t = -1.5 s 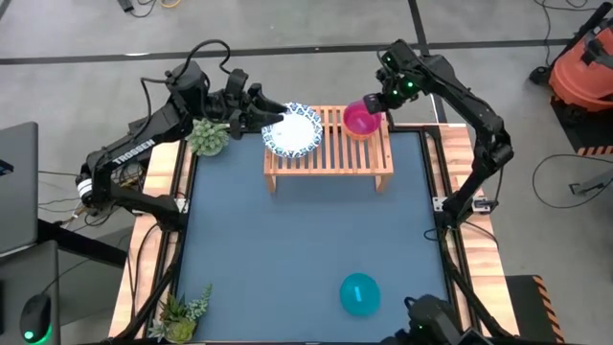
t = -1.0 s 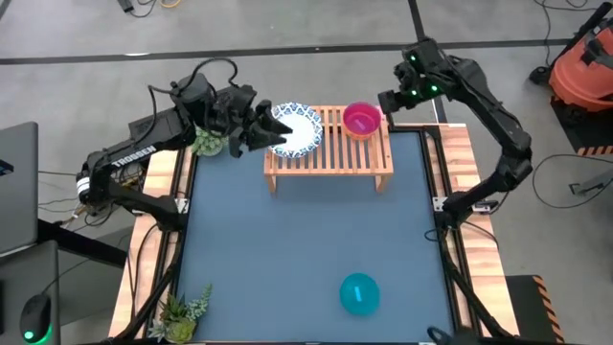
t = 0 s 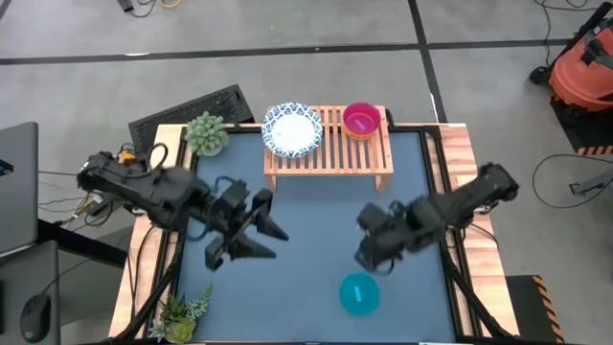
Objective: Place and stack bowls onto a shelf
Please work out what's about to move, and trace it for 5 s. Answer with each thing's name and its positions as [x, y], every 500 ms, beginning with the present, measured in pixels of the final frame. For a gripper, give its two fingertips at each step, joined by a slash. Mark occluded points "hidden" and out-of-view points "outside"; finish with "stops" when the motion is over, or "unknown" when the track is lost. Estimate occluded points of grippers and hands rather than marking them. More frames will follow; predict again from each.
teal translucent bowl: [359, 294] [359, 294] [359, 294] [359, 294] [359, 294] [356, 295] [351, 296] [351, 297] [353, 282] [360, 245] [362, 189]
robot's left gripper: [289, 239]/[277, 253] [289, 274]/[280, 291] [288, 304]/[278, 321] [300, 267]/[294, 286] [314, 223]/[312, 237] [314, 219]/[313, 232] [315, 222]/[314, 235] [315, 232]/[313, 246] [313, 251]/[307, 266] [292, 234]/[285, 251] [273, 213]/[269, 230]
robot's right gripper: [364, 239]/[371, 230] [371, 274]/[379, 265] [368, 290]/[376, 281] [375, 292]/[382, 282] [392, 275]/[397, 266] [377, 284]/[383, 274] [376, 290]/[383, 281] [360, 288]/[367, 280] [358, 284]/[359, 283] [369, 239]/[370, 239] [381, 140]/[381, 140]

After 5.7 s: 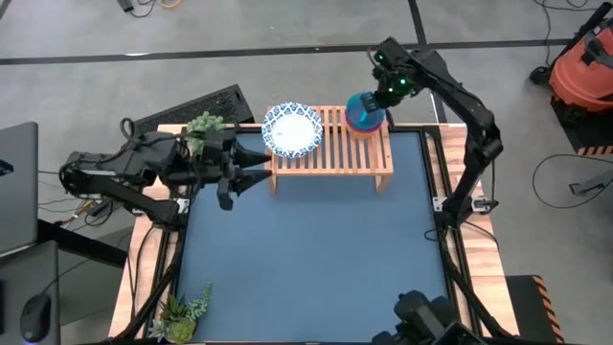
robot's left gripper: [271, 160]/[272, 173] [272, 158]/[273, 171] [271, 156]/[272, 168] [271, 162]/[273, 174] [223, 142]/[220, 160] [198, 153]/[194, 168] [202, 173]/[196, 187] [210, 187]/[203, 200] [210, 192]/[203, 206] [217, 192]/[213, 205] [239, 206]/[235, 217]
robot's right gripper: [376, 107]/[376, 107] [370, 111]/[376, 109] [375, 102]/[387, 97] [402, 95]/[413, 86] [429, 131]/[433, 118] [441, 159]/[440, 147] [423, 171]/[417, 160] [407, 187]/[399, 176] [406, 206]/[399, 191] [394, 201]/[391, 188] [385, 207]/[383, 195]

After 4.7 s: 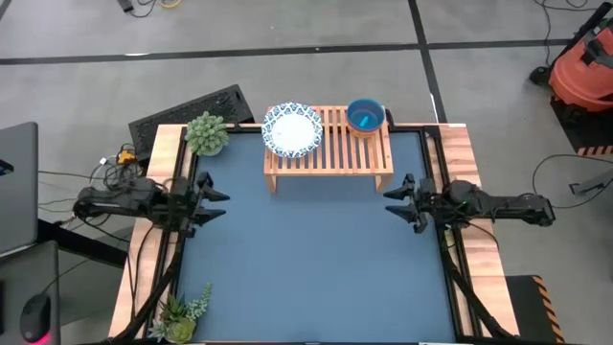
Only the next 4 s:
robot's left gripper: [228, 199]/[224, 211] [238, 203]/[235, 215] stops

